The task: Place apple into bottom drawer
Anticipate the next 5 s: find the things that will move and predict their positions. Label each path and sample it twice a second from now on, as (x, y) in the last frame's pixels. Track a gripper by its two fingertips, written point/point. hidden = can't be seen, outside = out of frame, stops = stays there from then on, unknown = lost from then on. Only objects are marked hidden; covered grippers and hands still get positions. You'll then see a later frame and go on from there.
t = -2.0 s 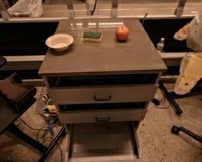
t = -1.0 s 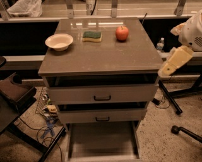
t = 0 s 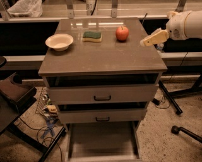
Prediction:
robot gripper: (143, 44)/(142, 41) (138, 44)/(138, 42) (128, 44)/(127, 41) (117, 42)/(117, 40) (112, 41)/(112, 39) (110, 38)/(110, 36) (110, 37)/(110, 35) (111, 37)/(113, 34) (114, 36)/(120, 30) (113, 36)/(119, 30) (114, 34)/(120, 28)

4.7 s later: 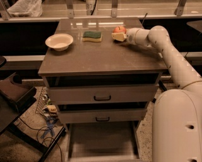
red apple: (120, 33) (122, 30) (130, 29) (142, 29) (153, 28) (164, 42) (174, 60) (173, 70) (173, 91) (170, 107) (165, 117)
robot gripper: (113, 36)/(118, 29) (115, 33)/(120, 27) (122, 33)/(129, 25) (132, 34)/(140, 25) (143, 34)/(151, 24) (153, 49)/(163, 37) (162, 66)/(172, 55) (161, 75)/(172, 64) (162, 97)/(174, 85) (160, 113)/(172, 99) (156, 124)/(167, 110)

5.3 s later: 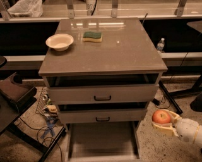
red apple: (162, 118) (148, 131) (138, 141) (130, 145) (126, 144) (116, 143) (110, 143) (105, 142) (101, 141) (99, 142) (99, 142)
robot gripper: (153, 125)/(163, 111) (141, 137)/(149, 123) (131, 148)/(138, 133) (124, 151)/(130, 137) (120, 151)/(126, 137) (110, 149)/(116, 137) (104, 148)/(110, 137) (101, 147)/(106, 136) (97, 146)/(101, 135) (95, 147)/(99, 136) (94, 147)/(99, 136)

